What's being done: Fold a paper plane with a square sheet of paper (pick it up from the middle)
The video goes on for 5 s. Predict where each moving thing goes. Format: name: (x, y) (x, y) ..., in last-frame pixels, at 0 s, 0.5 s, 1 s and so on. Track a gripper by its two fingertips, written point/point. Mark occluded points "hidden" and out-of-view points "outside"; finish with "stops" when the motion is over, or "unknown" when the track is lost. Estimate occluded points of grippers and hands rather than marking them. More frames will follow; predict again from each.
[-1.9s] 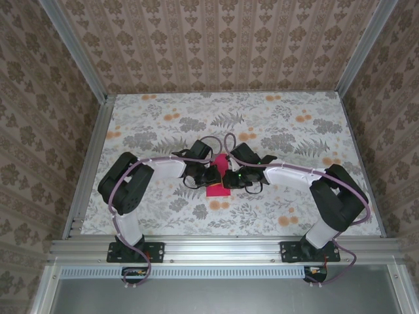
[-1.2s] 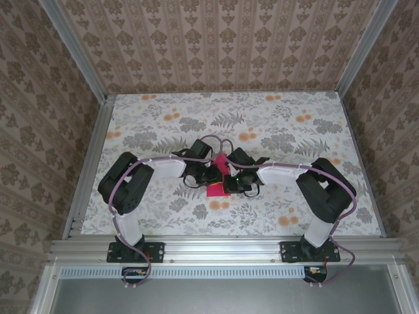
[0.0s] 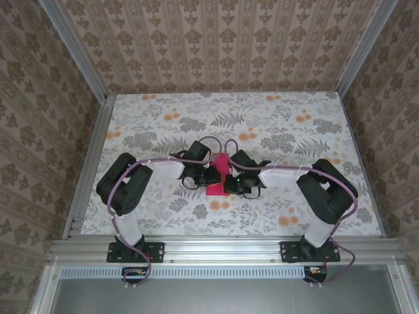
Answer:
robot's left gripper: (217, 182)/(219, 182) (211, 175)/(213, 174) (206, 166)/(208, 166) (213, 178)/(215, 178) (214, 179)/(216, 178) (214, 179)/(215, 178) (213, 179)/(215, 178) (214, 179)/(216, 178) (205, 165)/(214, 162) (202, 178)/(211, 173) (208, 178)/(216, 172)
robot's right gripper: (226, 191)/(227, 191) (226, 192)/(228, 192) (227, 192)/(228, 192) (227, 192)/(229, 192) (221, 182)/(224, 182) (225, 189)/(227, 189) (228, 192)/(230, 193) (234, 197)/(237, 197) (228, 177)/(238, 178) (223, 177)/(227, 178) (222, 171)/(223, 172)

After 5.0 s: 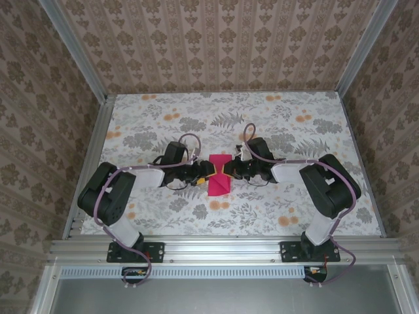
pink folded paper: (219, 175) (219, 173) (219, 172) (215, 163) (203, 152) (187, 152) (202, 161) (209, 163) stops
robot's left gripper: (208, 178)/(216, 172) (214, 177)/(220, 171) (216, 173)/(219, 170) (214, 172)/(215, 171) (196, 153)/(197, 153) (194, 160)/(195, 161) (204, 166)/(209, 170) (208, 157)/(221, 160) (196, 162)/(201, 161) (200, 162)/(204, 161) (200, 163)/(203, 161)
robot's right gripper: (222, 171)/(223, 172) (221, 167)/(222, 168) (224, 168)/(224, 169) (230, 161)/(238, 166) (252, 156)/(268, 161) (264, 160)/(283, 166) (268, 162)/(286, 169) (264, 165)/(282, 171) (238, 171)/(255, 176) (217, 176)/(232, 181) (209, 179)/(222, 185)

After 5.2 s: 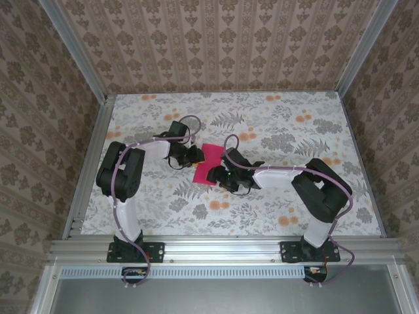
pink folded paper: (208, 164) (208, 164) (211, 169) (215, 176) (219, 181) (219, 181) (219, 181) (218, 180) stops
robot's left gripper: (200, 163)/(203, 161) (199, 163)/(203, 161) (200, 167)/(206, 164) (211, 169)/(217, 167) (210, 172)/(215, 171) stops
robot's right gripper: (209, 180)/(219, 185) (208, 179)/(214, 183) (218, 186)/(218, 186) (229, 194)/(229, 195) (232, 197)/(236, 200) (231, 194)/(237, 198) (230, 194)/(234, 197) (231, 193)/(231, 193) (219, 184)/(219, 184) (217, 184)/(217, 184) (215, 182)/(215, 182)

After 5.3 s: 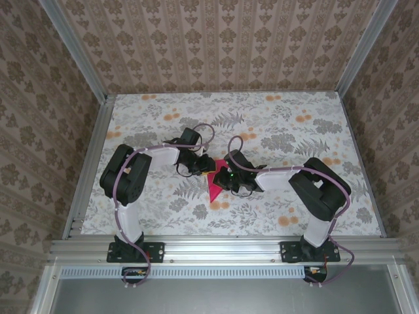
robot's left gripper: (210, 172)/(214, 171) (210, 172)/(214, 171) (210, 172)/(215, 171) (210, 172)/(215, 171) (193, 163)/(198, 160) (194, 171)/(197, 169) (208, 183)/(208, 183) stops

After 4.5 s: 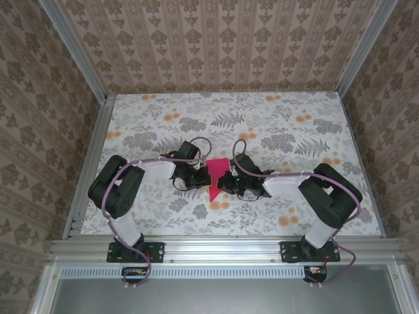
robot's right gripper: (217, 186)/(218, 186) (217, 190)/(217, 190) (210, 194)/(211, 194) (210, 197)/(210, 197) (210, 198)/(211, 198) (209, 199)/(210, 200) (209, 194)/(210, 194) (213, 195)/(214, 195) (215, 189)/(216, 189) stops

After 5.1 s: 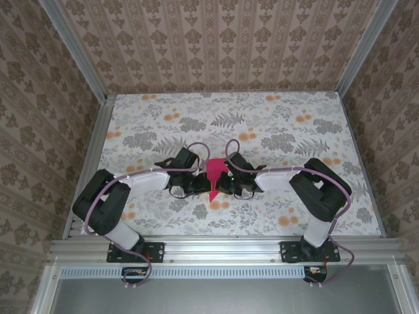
pink folded paper: (218, 176) (217, 176) (217, 175) (217, 175) (217, 175) (218, 175) (222, 174) (227, 172) stops
robot's left gripper: (209, 190)/(210, 190) (212, 195)/(212, 195) (211, 195)/(211, 195) (210, 195)/(211, 195) (210, 195)/(211, 195) (210, 195)/(210, 195) (210, 193)/(211, 193) (211, 194)/(211, 194) (220, 190)/(220, 190) (217, 194)/(217, 193) (211, 198)/(211, 198)
robot's right gripper: (217, 188)/(217, 189) (216, 188)/(217, 188) (220, 184)/(221, 184) (228, 176)/(229, 176) (224, 170)/(225, 170) (221, 184)/(221, 184) (227, 180)/(227, 180) (236, 178)/(236, 179) stops

